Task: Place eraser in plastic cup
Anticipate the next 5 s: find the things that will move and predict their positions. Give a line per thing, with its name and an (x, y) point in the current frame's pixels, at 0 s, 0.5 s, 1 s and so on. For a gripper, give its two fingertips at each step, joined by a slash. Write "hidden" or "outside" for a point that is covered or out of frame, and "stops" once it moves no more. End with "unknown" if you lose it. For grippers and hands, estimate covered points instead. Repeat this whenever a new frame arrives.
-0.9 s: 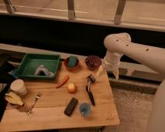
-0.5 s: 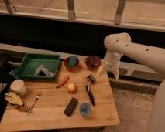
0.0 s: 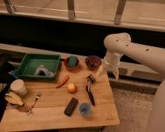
robot's right gripper: (99, 78)/(117, 78) (99, 78)/(117, 78) (97, 79)/(115, 78) (81, 86)/(99, 83) (70, 90)/(89, 87) (71, 91)/(89, 88) (61, 101)/(79, 95) (62, 103)/(79, 98) (64, 104)/(80, 99) (70, 103)/(79, 101) (74, 102)/(75, 102)

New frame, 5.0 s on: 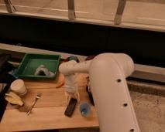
dark rectangular eraser: (71, 107) (71, 101) (72, 94) (78, 94) (85, 96) (88, 98) (88, 100) (87, 101) (87, 102) (87, 102) (78, 99)
robot's right gripper: (74, 102)/(75, 102) (72, 95)/(73, 95) (74, 86)/(75, 86) (84, 85)/(85, 85) (89, 89)/(90, 89) (93, 90)/(94, 90) (92, 93)/(93, 93) (90, 94)/(93, 94) (85, 96)/(98, 95) (84, 95)/(99, 95) (85, 93)/(100, 94)

